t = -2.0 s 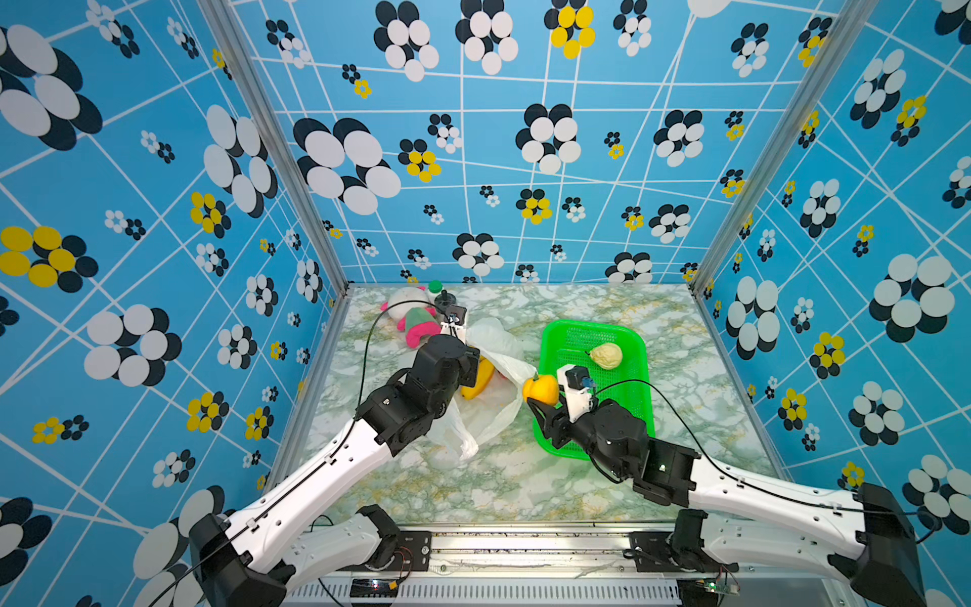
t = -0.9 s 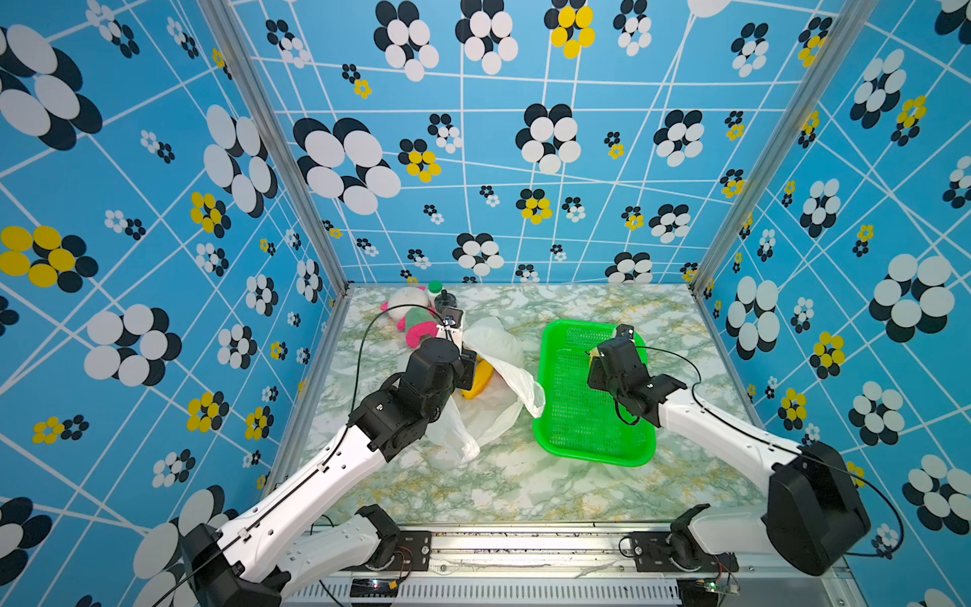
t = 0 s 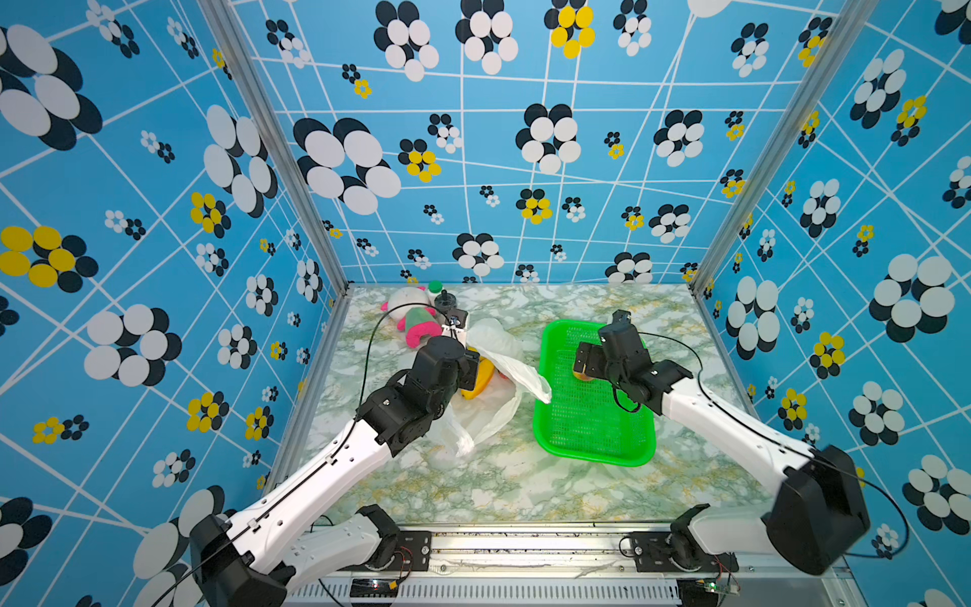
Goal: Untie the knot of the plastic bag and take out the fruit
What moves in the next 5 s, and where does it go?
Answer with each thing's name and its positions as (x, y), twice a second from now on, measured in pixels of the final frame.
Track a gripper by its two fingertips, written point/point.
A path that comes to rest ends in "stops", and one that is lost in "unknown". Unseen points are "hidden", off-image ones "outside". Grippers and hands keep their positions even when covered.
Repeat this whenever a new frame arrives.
long orange mango: (476, 378) (476, 378) (476, 378) hidden hidden hidden hidden hidden (498, 367) (490, 387) (571, 359)
robot's right gripper: (579, 352)/(615, 359) (558, 385)/(585, 371) (495, 415)/(513, 399) (471, 401)/(497, 385) (467, 395)/(498, 387) (461, 386)/(493, 389) (460, 384)/(486, 387) (477, 380)/(489, 381) (490, 387)/(502, 388) (481, 416)/(493, 411) (535, 390)/(547, 384)

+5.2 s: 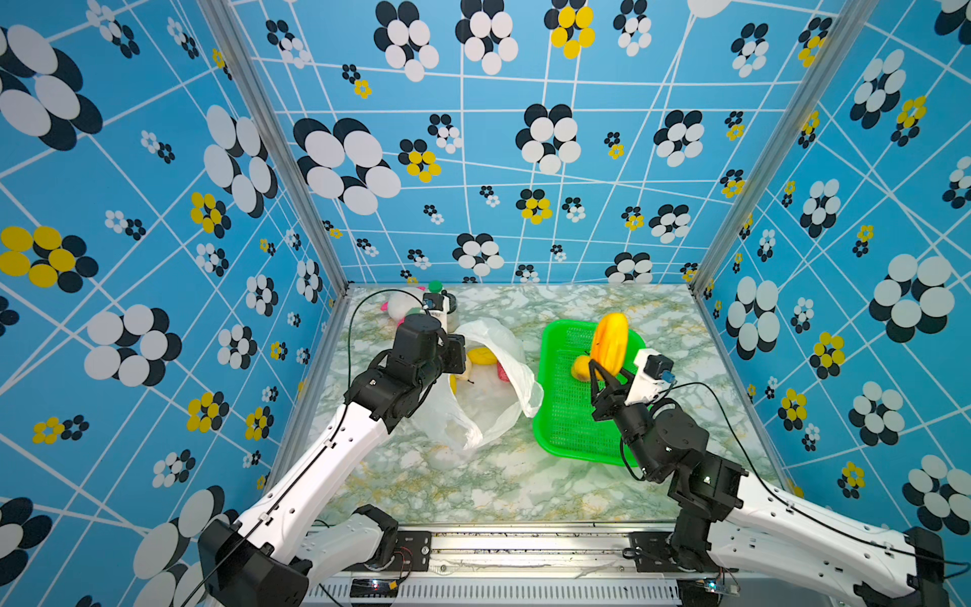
long orange mango: (608, 344) (627, 354) (625, 364) hidden (611, 385) stops
robot's right gripper: (591, 362)/(603, 362) (614, 369)/(627, 374) (610, 383)/(622, 389) (600, 377)/(627, 391) (593, 369)/(613, 376) (520, 413)/(535, 400) (475, 421)/(487, 411) (467, 399)/(482, 393) (458, 411)/(473, 404) (455, 389)/(476, 383) (445, 381)/(470, 374)

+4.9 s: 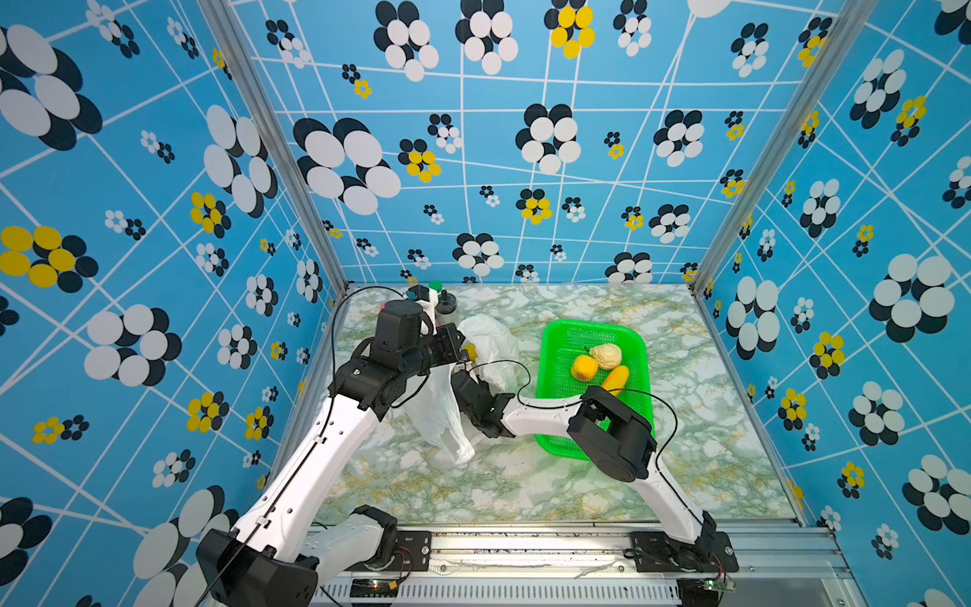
long yellow mango: hidden hidden hidden hidden (431, 402) hidden hidden hidden hidden (451, 401) (499, 390)
red fruit: hidden hidden hidden (483, 360) hidden hidden hidden hidden hidden (490, 395) hidden
yellow banana-like fruit: (469, 351) (466, 344) hidden (470, 350) (470, 359) (467, 367) hidden hidden hidden (469, 366) (473, 370)
robot's right gripper: (445, 385)/(470, 378) (435, 376)/(463, 368) (449, 371)/(449, 371) (468, 395)/(469, 395) (414, 438)/(414, 437) (400, 451)/(410, 441) (418, 412)/(443, 400) (412, 415)/(438, 405) (433, 415)/(447, 410) (445, 414)/(458, 408) (491, 403)/(504, 397)

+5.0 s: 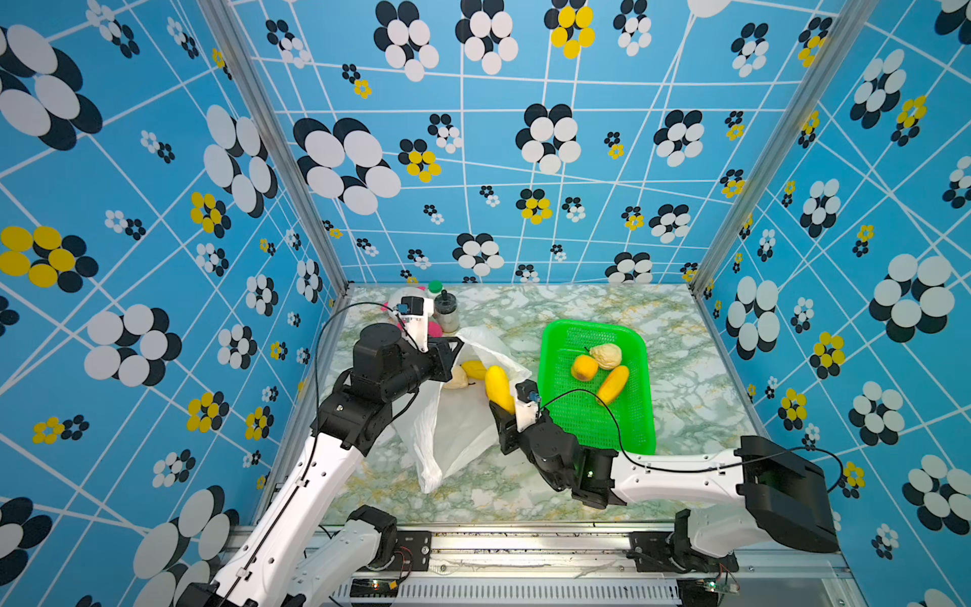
long yellow mango: (499, 390) (539, 384) (587, 366) (595, 363) (575, 361) hidden (557, 371) stops
robot's right gripper: (491, 403)/(504, 397) (528, 395)/(539, 389) (588, 367)/(601, 366) (588, 374)/(599, 376) (563, 372)/(574, 373) (551, 360)/(565, 362) (555, 359)/(572, 362) (561, 365)/(584, 364) (516, 405)/(536, 386) (449, 419)/(458, 409) (458, 442)/(474, 421)

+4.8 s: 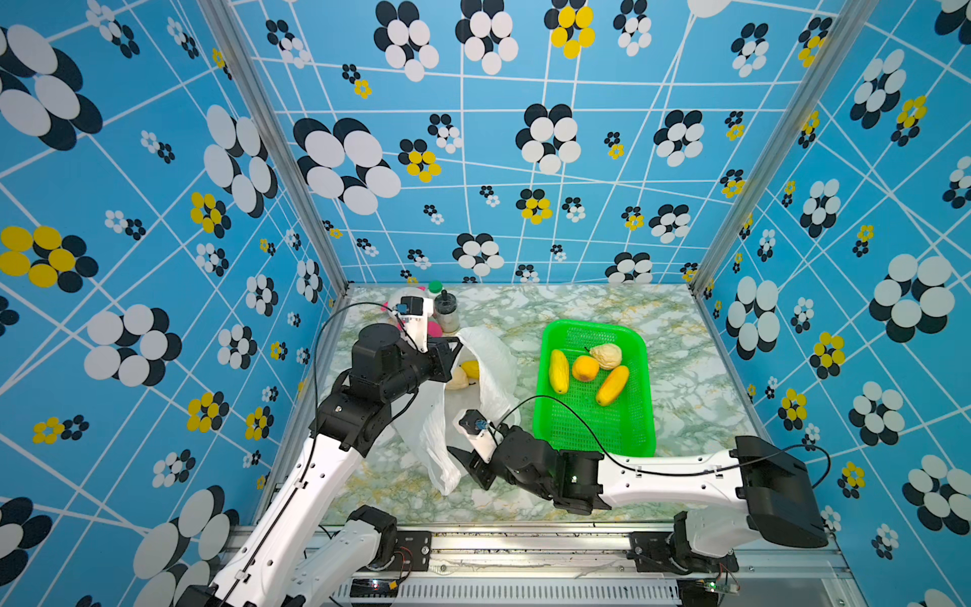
robot's right gripper: (448, 447)/(461, 429) (445, 436)/(461, 418) (439, 432)/(458, 414) (459, 404)/(480, 392) (448, 418)/(463, 406) (439, 437)/(447, 430) (444, 408)/(456, 401) (443, 403)/(467, 389) (428, 391)/(458, 374) (432, 384)/(458, 371) (439, 385)/(455, 376)

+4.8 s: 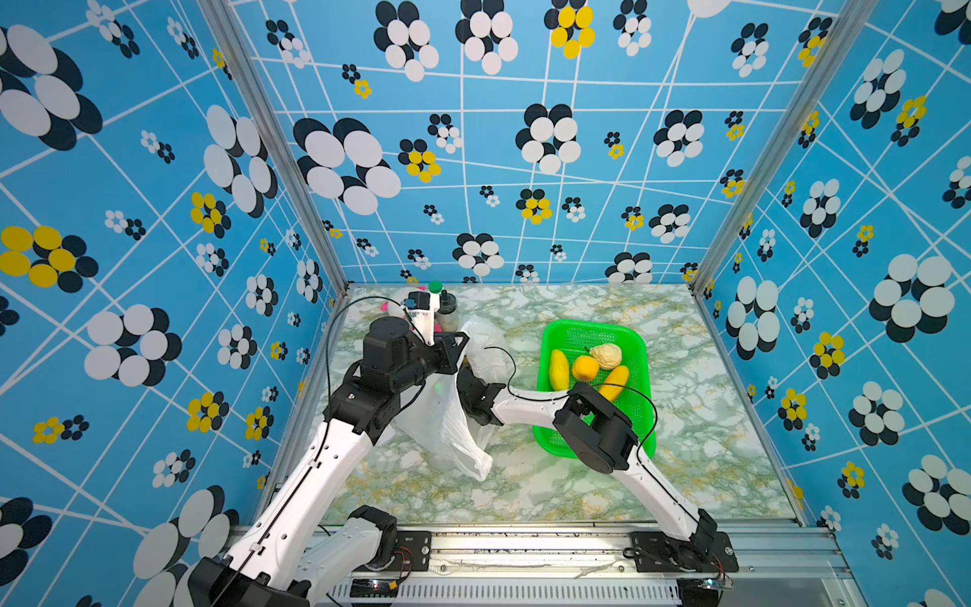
white plastic bag: (452, 395) (455, 396) (458, 397) (458, 396) (456, 396) (454, 395) (456, 394) (467, 397) (474, 396) (479, 394) (483, 383)
pale beige pear: hidden hidden hidden hidden hidden hidden hidden hidden (490, 382) (548, 384) (586, 381)
red fruit: hidden hidden hidden hidden hidden hidden (478, 362) (492, 372) hidden (493, 388) (482, 393)
yellow banana-like fruit: hidden hidden (469, 354) (467, 355) hidden hidden hidden (487, 360) (496, 365) (499, 371) (504, 379)
robot's right gripper: (436, 384)/(455, 373) (450, 389)/(464, 381) (461, 394)/(474, 385) (447, 387)/(459, 379) (419, 380)/(445, 367) (421, 375)/(451, 361) (424, 376)/(443, 366) (454, 389)/(474, 379) (466, 398)/(483, 385) (530, 393)/(547, 378) (566, 385)/(587, 373)

